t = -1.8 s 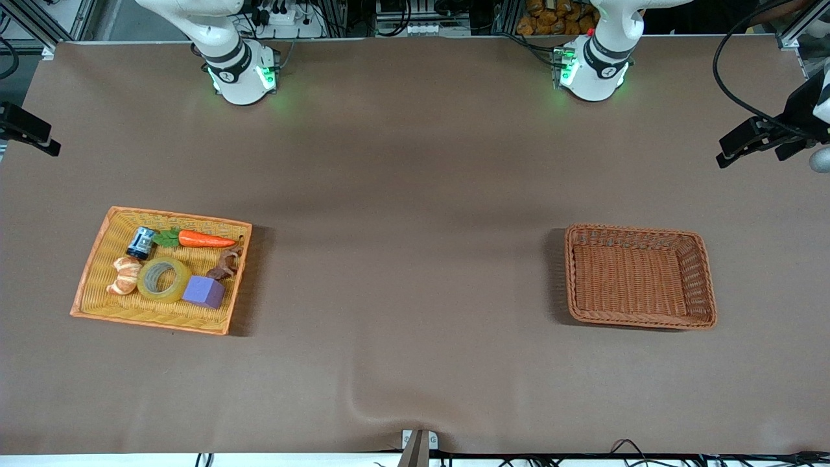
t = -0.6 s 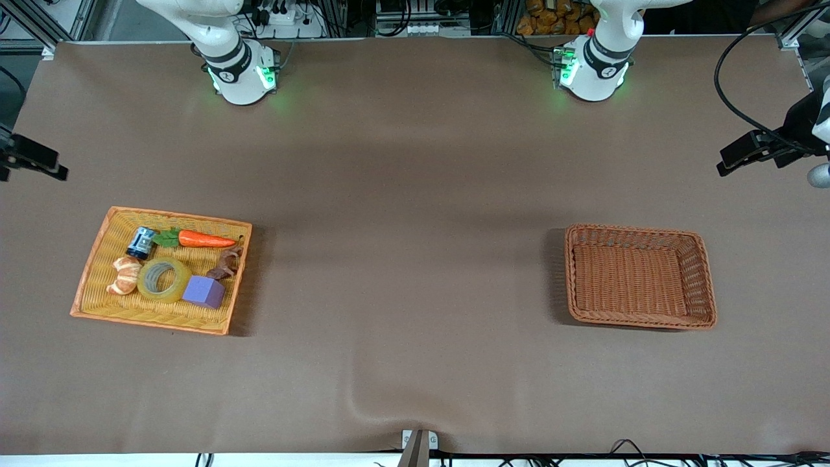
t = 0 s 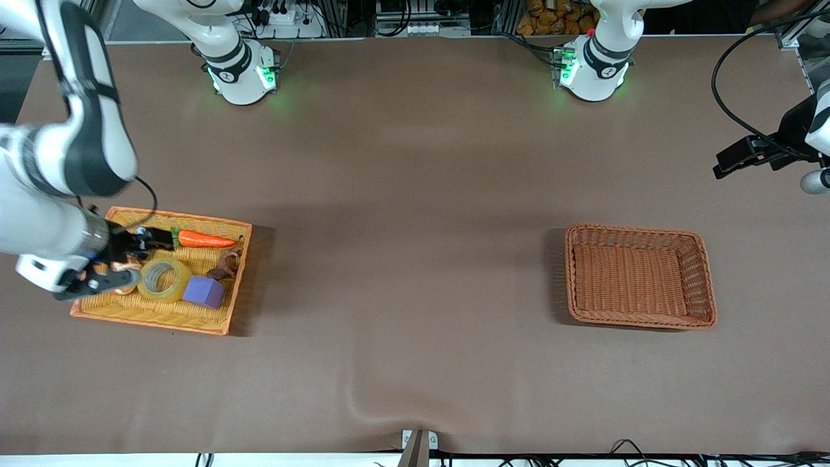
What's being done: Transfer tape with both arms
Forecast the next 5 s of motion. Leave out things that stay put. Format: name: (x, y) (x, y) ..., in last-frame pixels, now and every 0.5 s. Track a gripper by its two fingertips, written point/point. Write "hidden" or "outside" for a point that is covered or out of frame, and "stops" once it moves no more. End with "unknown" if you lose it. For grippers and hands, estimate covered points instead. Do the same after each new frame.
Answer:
yellow tape roll: (163, 279) (163, 279) (163, 279) hidden (243, 277) (401, 246) (415, 244) (427, 241) (427, 241) (427, 241) (434, 242)
robot's left gripper: (718, 174)/(769, 166) (716, 188)/(764, 179) (703, 201)/(748, 193) (702, 202)/(748, 194) (700, 205)/(745, 197) (697, 207)/(742, 199) (695, 208)/(739, 200) (677, 208)/(721, 201) (517, 232)/(555, 222) (428, 243)/(462, 236) (423, 247)/(445, 242)
robot's right gripper: (125, 256)/(167, 245) (156, 269)/(189, 255) (174, 269)/(189, 262) (161, 269)/(169, 264) (254, 261)/(264, 257) (422, 236)/(430, 233) (418, 242)/(438, 237) (279, 263)/(320, 254) (144, 215)/(190, 215) (73, 167)/(119, 169) (42, 148)/(90, 153)

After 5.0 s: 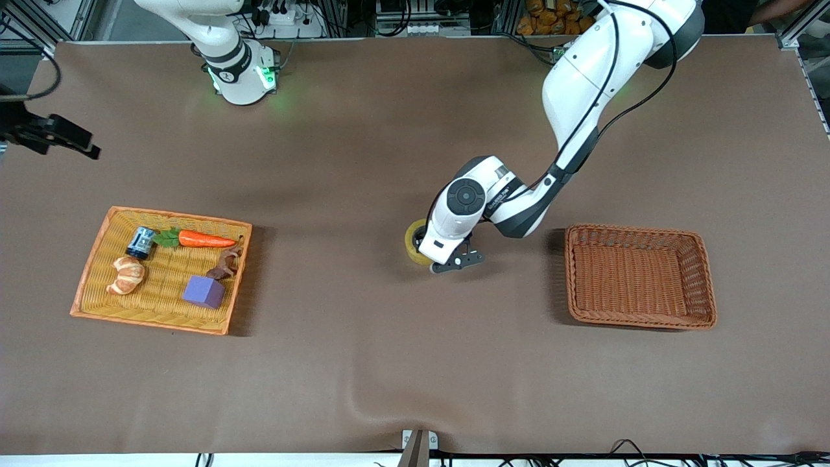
yellow tape roll: (427, 241) (497, 251) (567, 260) (637, 270) (629, 282) stops
robot's left gripper: (423, 248)/(447, 242) (450, 255)/(458, 252) (675, 251)/(685, 248) (647, 270)/(655, 269) (649, 290)/(676, 287) (695, 229)/(750, 224) (693, 179)/(750, 173) (692, 178)/(745, 172) (692, 169)/(746, 164) (694, 164)/(748, 159) (693, 160)/(749, 156)
robot's right gripper: (48, 150)/(96, 154) (56, 168)/(104, 172) (65, 217)/(111, 221) (26, 226)/(77, 231) (35, 213)/(83, 217) (10, 200)/(62, 205) (3, 180)/(58, 179) stops

